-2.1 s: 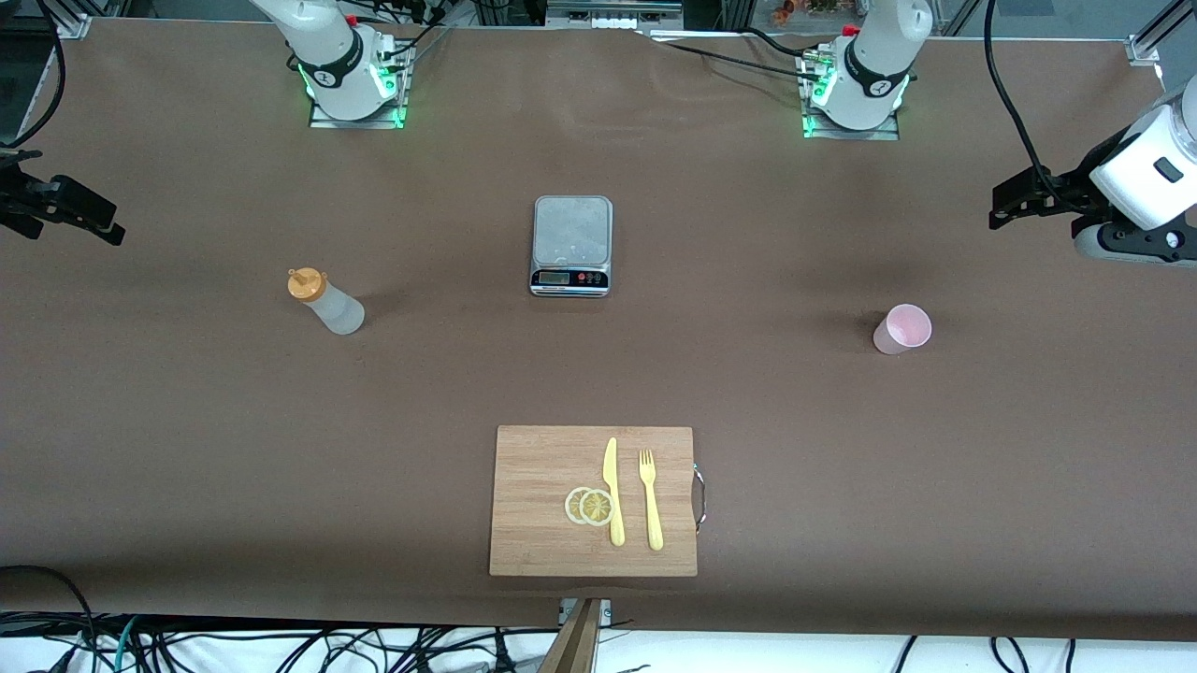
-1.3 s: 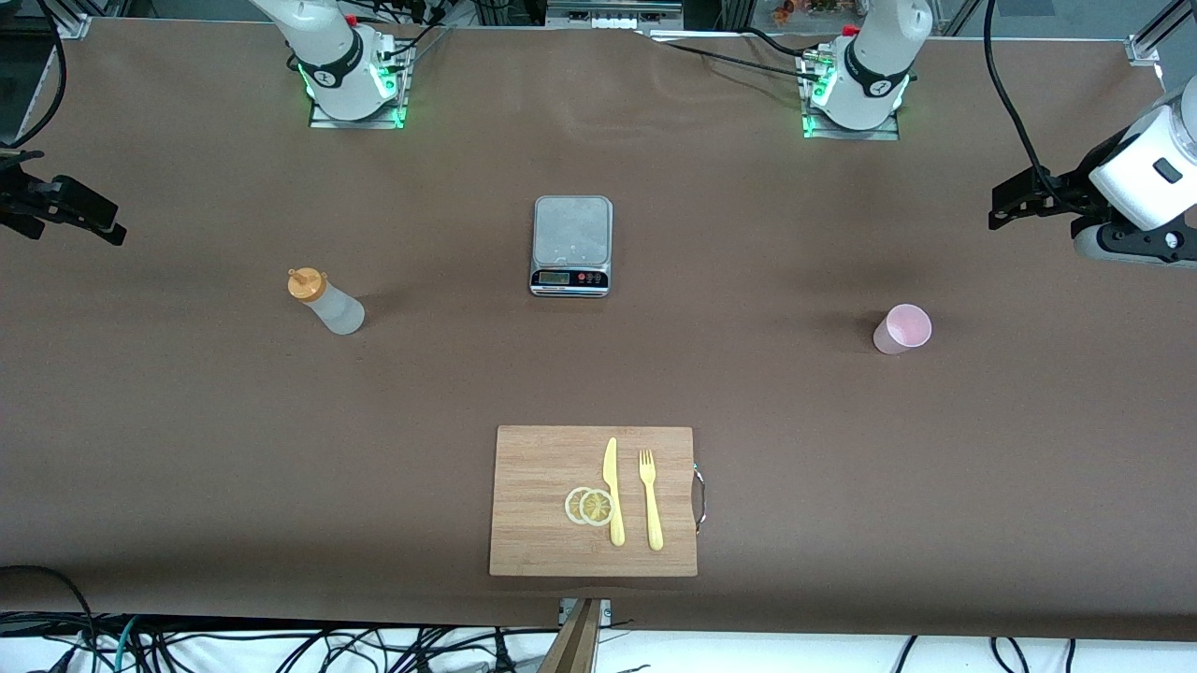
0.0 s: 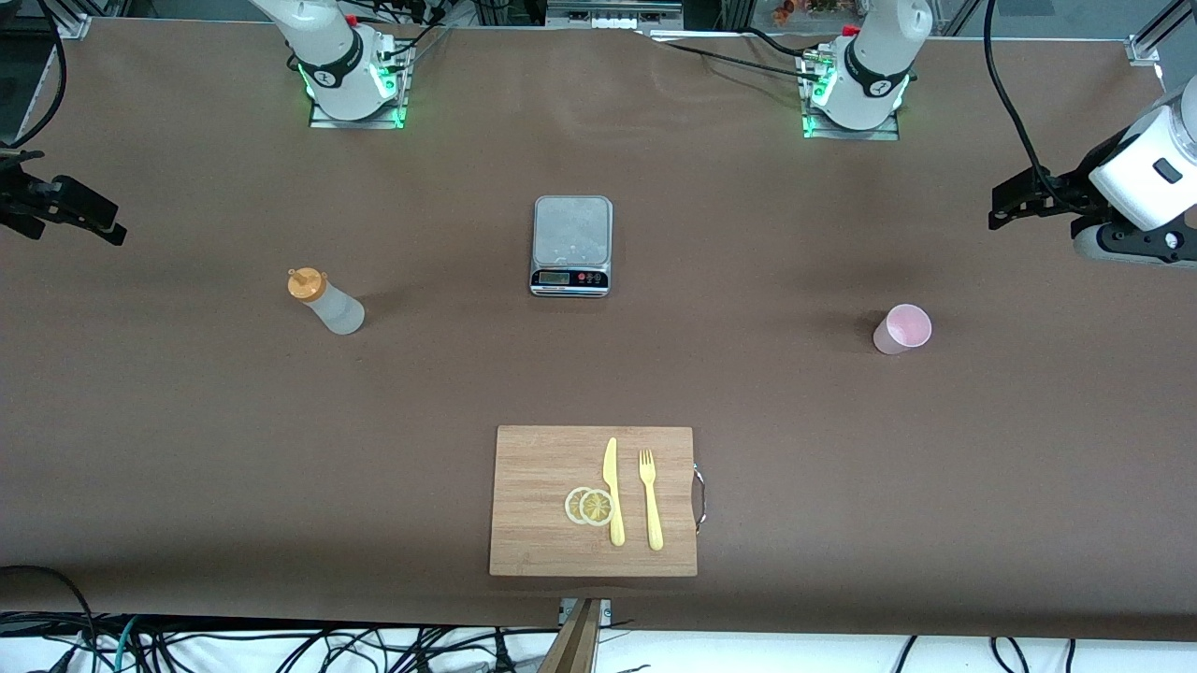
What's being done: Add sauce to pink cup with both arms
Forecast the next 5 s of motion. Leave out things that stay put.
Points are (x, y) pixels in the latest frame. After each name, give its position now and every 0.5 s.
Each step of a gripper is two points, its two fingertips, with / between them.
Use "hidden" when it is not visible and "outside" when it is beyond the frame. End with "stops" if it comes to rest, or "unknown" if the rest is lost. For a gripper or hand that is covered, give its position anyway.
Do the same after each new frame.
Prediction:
robot's left gripper: (994, 221)/(1070, 229) (993, 222)/(1069, 230) (992, 224)/(1068, 232) (992, 224)/(1068, 232) (996, 242)/(1069, 247) (986, 297)/(1051, 303) (945, 306)/(1001, 313) (923, 311)/(974, 319) (911, 324)/(959, 332) (909, 325)/(950, 332) (919, 329)/(922, 330)

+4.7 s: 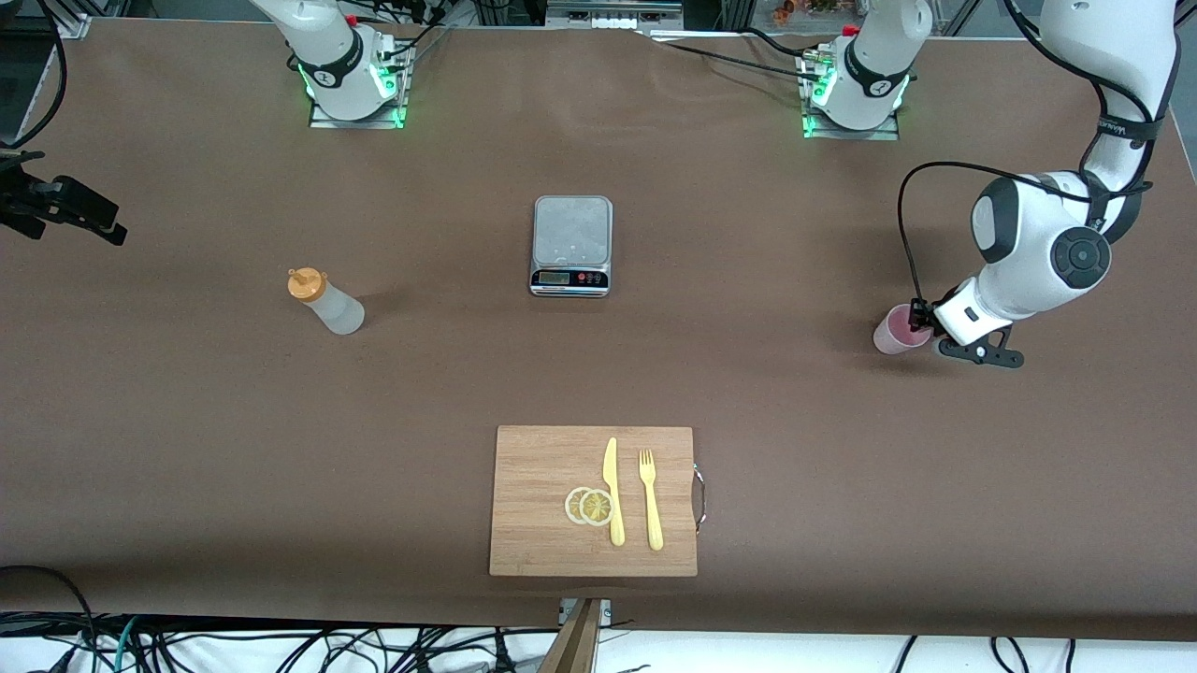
pink cup: (901, 329) (901, 327) (887, 331) (785, 299) (681, 267) hidden hidden hidden hidden (584, 226) (584, 226)
robot's left gripper: (912, 327)/(936, 331) (919, 330)/(922, 331) (907, 335)/(909, 335) (830, 325)/(832, 326) (701, 274)/(703, 274) (622, 233)/(624, 233) (601, 229)/(602, 229) (595, 227)/(602, 230) (569, 215)/(613, 227) (652, 222)/(717, 229) (883, 251)/(952, 254)
robot's right gripper: (43, 232)/(119, 238) (43, 232)/(119, 238) (43, 232)/(119, 238) (43, 232)/(119, 238) (43, 232)/(119, 238) (43, 232)/(119, 238) (43, 232)/(119, 238) (43, 232)/(119, 238) (45, 233)/(120, 239) (86, 259)/(158, 249) (140, 296)/(182, 251)

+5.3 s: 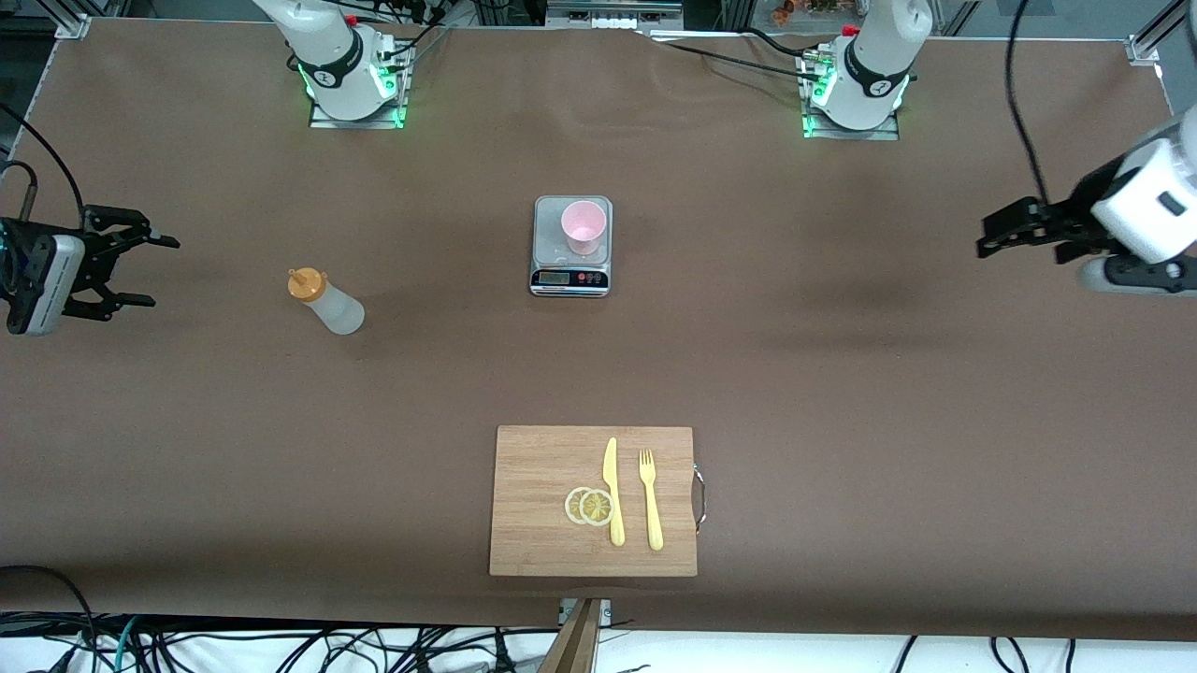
sauce bottle with orange cap: (327, 303) (327, 303) (327, 303) (327, 303) (327, 303) (327, 305) (333, 305) (338, 310) (343, 316) (385, 305) (453, 273)
robot's left gripper: (984, 249)/(1057, 254) (1035, 230)/(1110, 237) (1024, 235)/(1097, 242) (1022, 237)/(1094, 244) (1025, 239)/(1098, 246) (1022, 243)/(1095, 252) stops
robot's right gripper: (153, 299)/(176, 245) (195, 292)/(195, 237) (255, 308)/(249, 257) (287, 323)/(285, 273) (318, 334)/(315, 285) (342, 334)/(336, 285) (357, 330)/(349, 282) (360, 314)/(356, 295) (367, 317)/(362, 303) (392, 302)/(387, 289) (447, 274)/(444, 260)

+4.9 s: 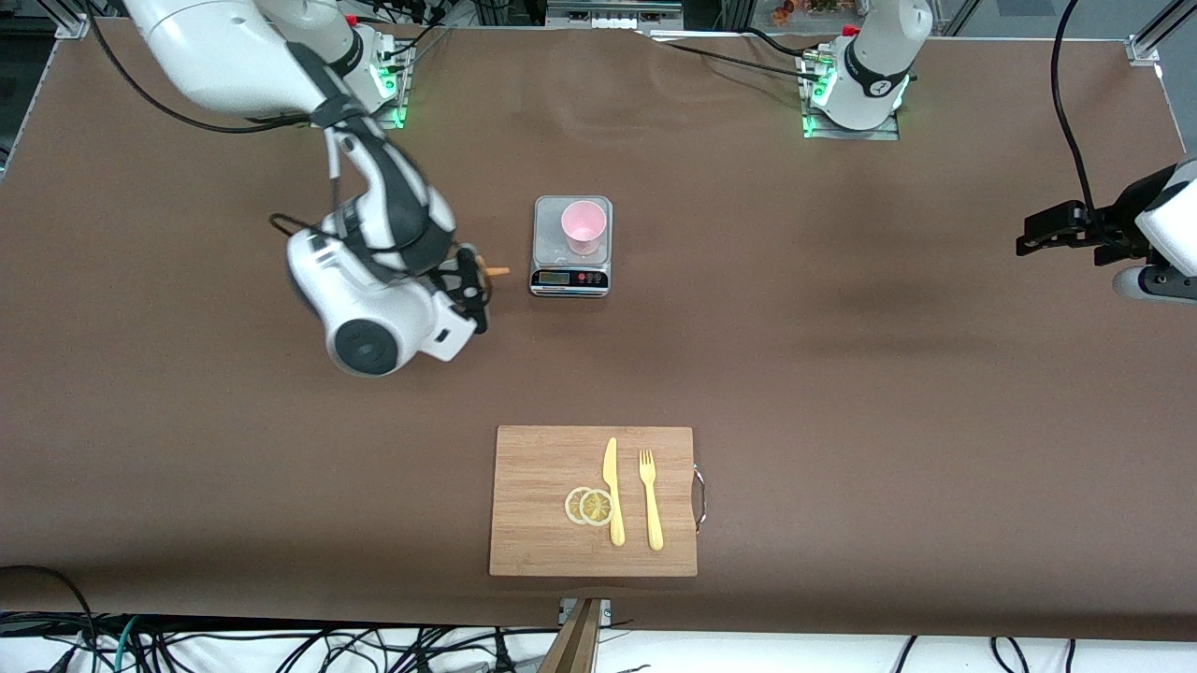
sauce bottle with orange cap: (445, 279) (497, 240) (496, 223) (508, 213) (508, 211) (488, 236) (464, 267) (412, 291) (345, 310) (319, 307) (319, 310)
robot's right gripper: (440, 278)/(437, 264) (468, 254)/(467, 239) (489, 235)/(488, 220) (502, 223)/(502, 209) (499, 224)/(499, 209) (491, 233)/(491, 219) (480, 271)/(479, 256) (418, 301)/(415, 285) (370, 313)/(365, 298) (348, 305)/(343, 291) (344, 308)/(341, 295)

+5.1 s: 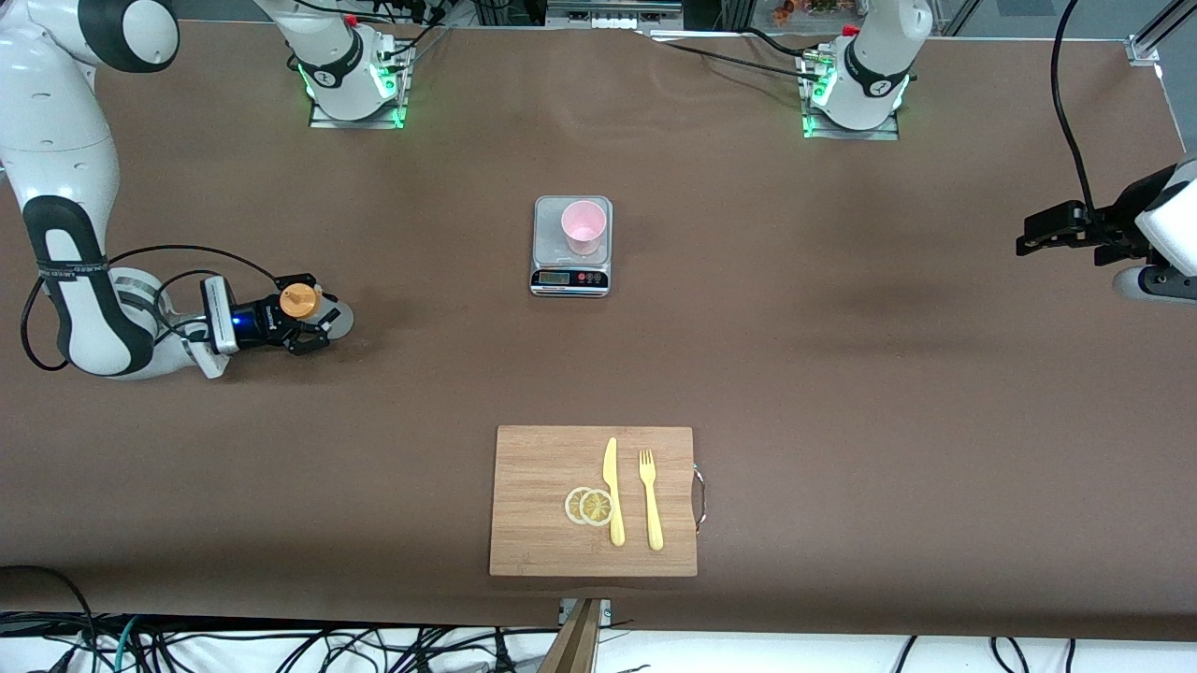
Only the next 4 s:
robot's right gripper: (346, 308)/(343, 296) (341, 321)/(333, 284) (309, 322)/(299, 275) (252, 331)/(241, 280) (211, 323)/(213, 264) (175, 284)/(205, 229) (164, 260)/(224, 229) (117, 239)/(188, 236) (41, 219)/(119, 222)

